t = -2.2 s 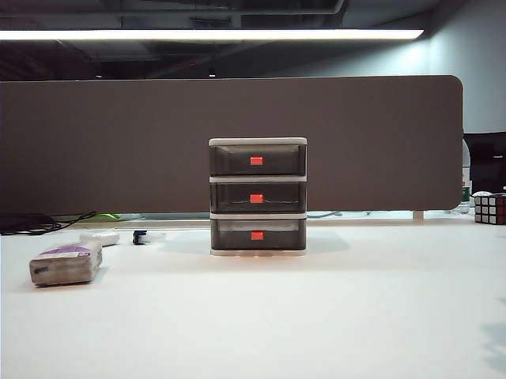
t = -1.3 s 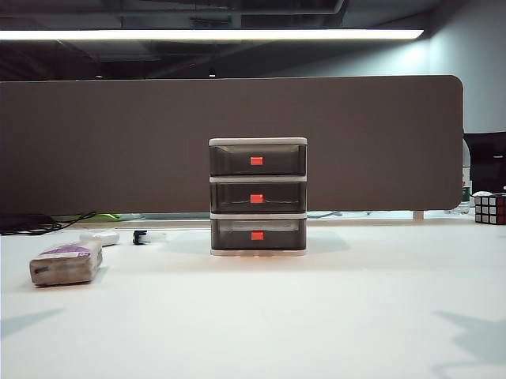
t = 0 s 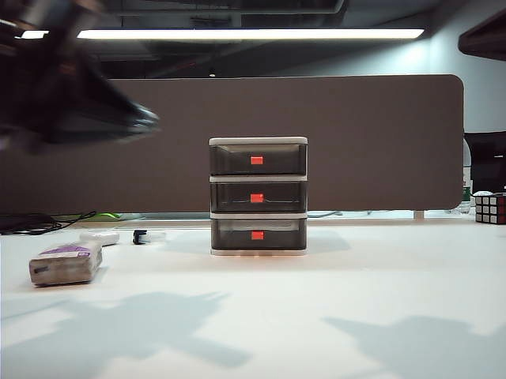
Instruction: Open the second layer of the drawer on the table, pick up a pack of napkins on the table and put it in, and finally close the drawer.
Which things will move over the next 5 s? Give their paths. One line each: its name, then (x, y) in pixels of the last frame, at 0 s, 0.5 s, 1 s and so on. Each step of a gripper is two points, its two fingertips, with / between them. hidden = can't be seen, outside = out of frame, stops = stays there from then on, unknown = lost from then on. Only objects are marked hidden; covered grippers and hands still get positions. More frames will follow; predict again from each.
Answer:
robot's left gripper: (150, 123)/(155, 119) (227, 166)/(242, 157) (231, 166)/(255, 160) (234, 205)/(269, 200) (243, 206)/(278, 201) (238, 200)/(273, 195) (237, 202)/(270, 198) (236, 201)/(268, 197) (246, 199)/(265, 196) (253, 198)/(259, 197) (255, 197)/(257, 197)
robot's right gripper: (464, 38)/(464, 38) (396, 64)/(396, 64) (348, 102)/(348, 102) (325, 100)/(325, 100) (321, 114)/(321, 114) (321, 114)/(321, 114) (321, 114)/(321, 114) (321, 114)/(321, 114) (321, 114)/(321, 114) (321, 114)/(321, 114) (301, 130)/(301, 130)

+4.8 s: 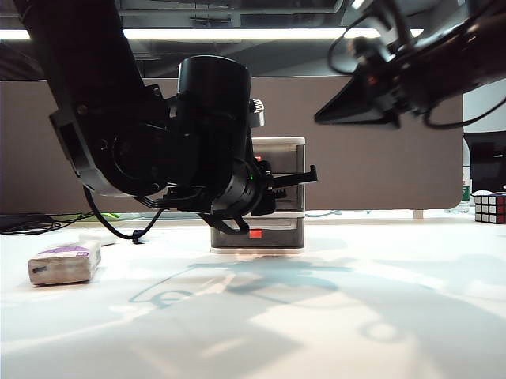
translucent second drawer with red handle: (257, 197) (258, 197) (258, 197) (270, 197) (271, 199) (262, 202) stops
three-tier plastic drawer cabinet: (257, 195) (258, 195) (258, 195) (269, 196) (269, 196) (263, 196) stops
robot's left gripper: (255, 197)/(257, 197) (255, 197)/(258, 197) (256, 197)/(258, 197) (276, 201)/(279, 201) (260, 207)/(263, 207) (258, 213)/(261, 212) (263, 220)/(266, 220) (171, 177)/(204, 182) (30, 183)/(74, 190) (41, 243)/(105, 235) (54, 266)/(117, 261)
robot's right gripper: (317, 118)/(317, 118) (289, 135)/(289, 135) (282, 148)/(282, 148) (281, 146)/(281, 146) (280, 147)/(280, 147) (280, 147)/(280, 147) (280, 148)/(280, 148) (277, 152)/(277, 152) (272, 148)/(272, 148) stops

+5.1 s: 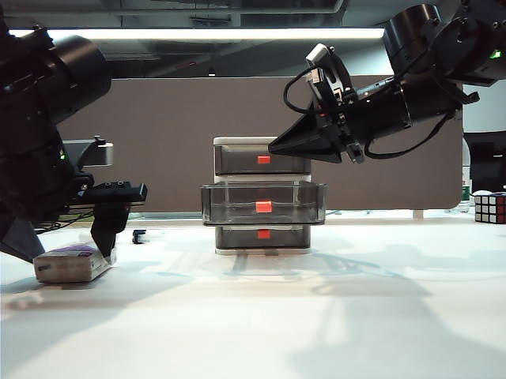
purple and white napkin pack: (73, 262) (74, 262) (101, 214) (154, 157) (235, 138) (262, 175) (266, 201) (265, 201) (263, 200) (261, 199) (260, 197)
translucent second drawer with red handle: (263, 204) (263, 204) (263, 204) (263, 204) (263, 204) (263, 204) (263, 204) (263, 204) (260, 203) (256, 201) (254, 200)
robot's left gripper: (48, 263)/(111, 260) (52, 271)/(114, 271) (72, 265)/(101, 265) (168, 135)/(190, 133) (238, 142)/(262, 136) (267, 176)/(296, 173) (217, 148)/(259, 145) (234, 193)/(235, 192) (234, 204)/(235, 204) (234, 193)/(236, 192) (234, 175)/(236, 174)
robot's right gripper: (270, 148)/(270, 148) (270, 148)/(270, 148) (270, 148)/(270, 148) (267, 140)/(267, 140) (288, 52)/(288, 52) (290, 65)/(290, 65) (294, 71)/(294, 71) (265, 94)/(265, 94) (250, 120)/(250, 120) (262, 133)/(262, 133) (265, 136)/(265, 136)

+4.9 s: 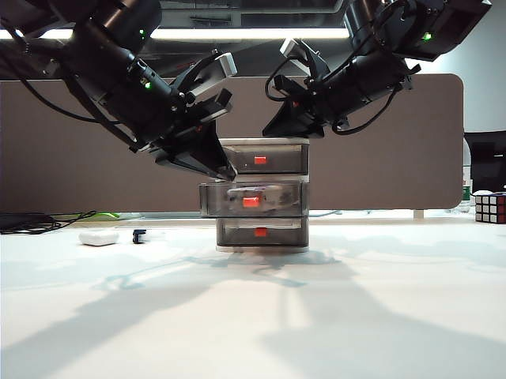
robot's left gripper: (233, 177)/(234, 177) (245, 175)/(246, 175) (238, 207)/(239, 207) (240, 206)/(241, 206) (238, 191)/(240, 191) (178, 142)/(179, 142) (22, 49)/(24, 48) outside outside outside outside
robot's right gripper: (265, 135)/(265, 135) (265, 136)/(265, 136) (265, 137)/(265, 137) (265, 139)/(265, 139) (265, 140)/(265, 140) (280, 91)/(280, 91) (348, 21)/(348, 21) (409, 66)/(409, 66) (466, 96)/(466, 96) (477, 150)/(477, 150) outside

